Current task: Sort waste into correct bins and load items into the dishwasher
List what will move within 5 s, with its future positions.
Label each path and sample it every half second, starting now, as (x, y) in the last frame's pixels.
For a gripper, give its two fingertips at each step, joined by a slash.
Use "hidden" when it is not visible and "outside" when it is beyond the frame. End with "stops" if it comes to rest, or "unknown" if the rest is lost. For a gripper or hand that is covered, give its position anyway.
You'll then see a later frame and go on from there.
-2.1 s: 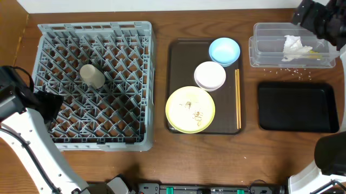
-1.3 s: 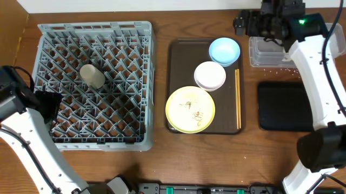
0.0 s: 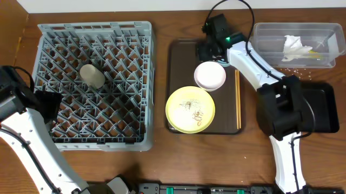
light blue bowl: (224, 52) (224, 52) hidden (198, 47) (136, 41) (118, 65) (113, 88) (116, 83) (123, 81) stops
robot's right gripper: (198, 54)/(213, 52) (204, 53)/(217, 51) (211, 53)/(211, 53) (199, 33)/(199, 33) (139, 36)/(139, 36) (112, 83)/(112, 83) (110, 95)/(110, 95) (118, 79)/(118, 79) (136, 52)/(138, 52) (161, 33)/(168, 33) (129, 62)/(129, 62)

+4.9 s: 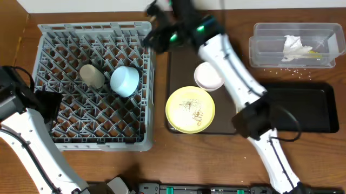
pale pink bowl: (210, 76) (210, 76) (210, 76) (210, 76) (210, 76) (210, 76) hidden hidden (119, 45) (111, 57) (113, 52)
robot's right gripper: (140, 48)/(140, 48) (116, 84)/(116, 84) (129, 73)/(129, 73) (147, 42)/(170, 31) (202, 47)/(222, 42) (185, 78)/(197, 75) (184, 65)/(184, 65) (125, 3)/(125, 3) (114, 47)/(114, 47) (106, 60)/(106, 60) (111, 56)/(111, 56)

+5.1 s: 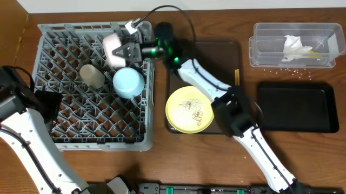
pale pink bowl: (114, 50) (131, 46) (135, 51) (138, 55) stops
robot's right gripper: (115, 51)/(116, 51) (142, 22)/(145, 22) (146, 31)/(151, 31) (139, 56)/(143, 54) (167, 45)/(191, 37) (234, 40)/(252, 38) (232, 79)/(248, 77) (233, 85)/(239, 85) (230, 83)/(236, 83) (220, 51)/(235, 51) (280, 10)/(311, 16)

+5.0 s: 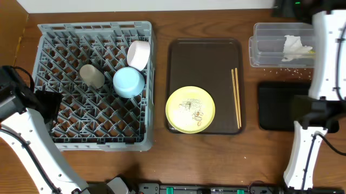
wooden chopstick: (236, 99) (236, 99) (236, 99) (236, 99) (236, 99) (236, 99) (236, 99) (236, 99) (233, 100) (224, 99) (226, 96)
robot's left gripper: (49, 134)/(55, 106) (49, 131)/(55, 103) (90, 75)/(100, 53) (184, 71)/(203, 67) (214, 62)/(228, 64) (226, 75)/(239, 78) (225, 78)/(237, 81) (226, 80)/(235, 82) (224, 82)/(231, 84) (226, 82)/(227, 83) (227, 82)/(228, 82)
robot's right gripper: (280, 10)/(311, 16) (297, 9)/(328, 18) stops

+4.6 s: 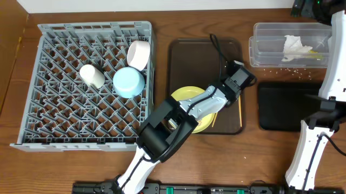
wooden chopstick: (222, 99) (227, 95) (209, 85) (158, 67) (110, 66) (102, 75) (113, 89) stops
robot's left gripper: (226, 82)/(227, 82) (229, 82)/(230, 82) (238, 69)/(239, 69) (153, 43)/(154, 43) (110, 48)/(110, 48) (99, 54)/(100, 54) (97, 55)/(104, 54) (121, 54)/(127, 53) (180, 60)/(187, 60) (221, 70)/(229, 71) (232, 81)/(241, 82)

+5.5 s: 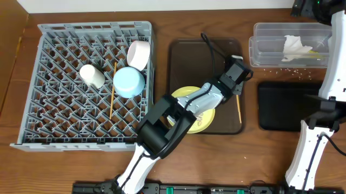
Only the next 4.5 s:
wooden chopstick: (237, 94) (234, 95) (229, 95) (224, 95) (222, 87) (179, 72) (122, 68) (108, 77) (114, 86) (114, 86)
robot's left gripper: (229, 77)/(236, 79) (228, 76)/(234, 77) (228, 76)/(229, 76) (225, 76)/(226, 76) (230, 61)/(231, 62) (185, 44)/(186, 44) (116, 45)/(117, 45) (101, 53)/(104, 53) (99, 54)/(107, 53) (122, 51)/(129, 50)

